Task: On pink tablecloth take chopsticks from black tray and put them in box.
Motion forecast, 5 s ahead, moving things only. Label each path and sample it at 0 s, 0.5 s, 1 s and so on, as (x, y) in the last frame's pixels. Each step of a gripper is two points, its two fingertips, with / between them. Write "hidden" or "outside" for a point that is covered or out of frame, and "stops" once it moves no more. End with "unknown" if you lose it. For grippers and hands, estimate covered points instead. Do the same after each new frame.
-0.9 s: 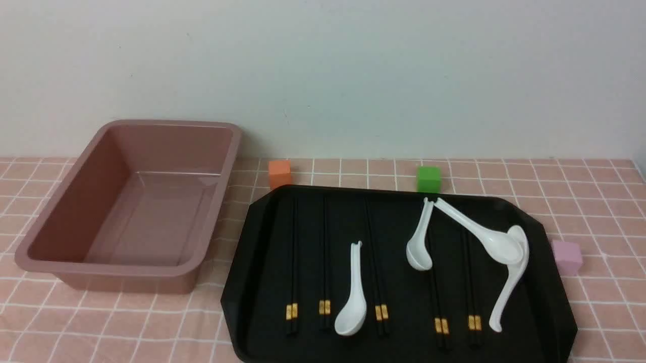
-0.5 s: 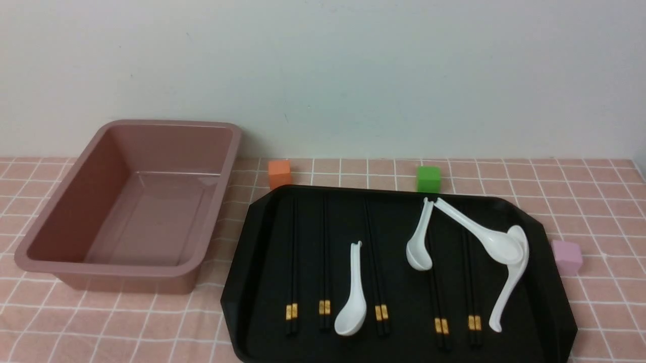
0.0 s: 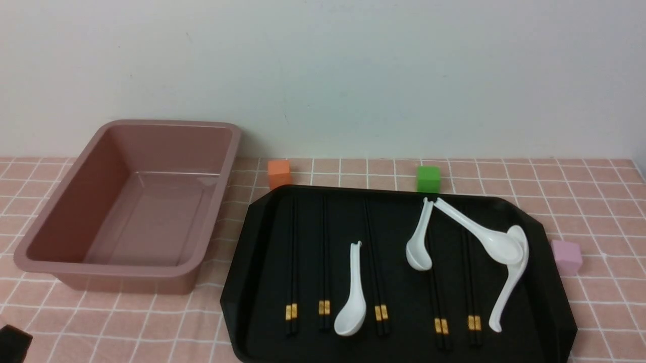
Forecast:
black chopstick with gold band: (292, 265) (292, 265) (292, 265) (292, 265) (292, 265) (295, 261) (272, 167) (167, 157) (146, 210) (146, 222) (146, 222)
black chopstick with gold band: (296, 265) (296, 265) (296, 265) (296, 265) (296, 265) (300, 260) (277, 166) (172, 156) (175, 211) (182, 224) (182, 224)
black chopstick with gold band: (327, 263) (327, 263) (327, 263) (327, 263) (327, 263) (339, 267) (346, 269) stops
black chopstick with gold band: (378, 267) (378, 267) (378, 267) (378, 267) (378, 267) (386, 268) (392, 269) stops
robot's left gripper: (5, 351)/(7, 336) (52, 301)/(52, 301) (219, 283)/(219, 283) (294, 288)/(296, 288) (281, 295)/(308, 299) (291, 296)/(300, 296) (280, 195)/(292, 195) (140, 186)/(152, 185) (122, 195)/(154, 193) (62, 112)/(62, 112) outside

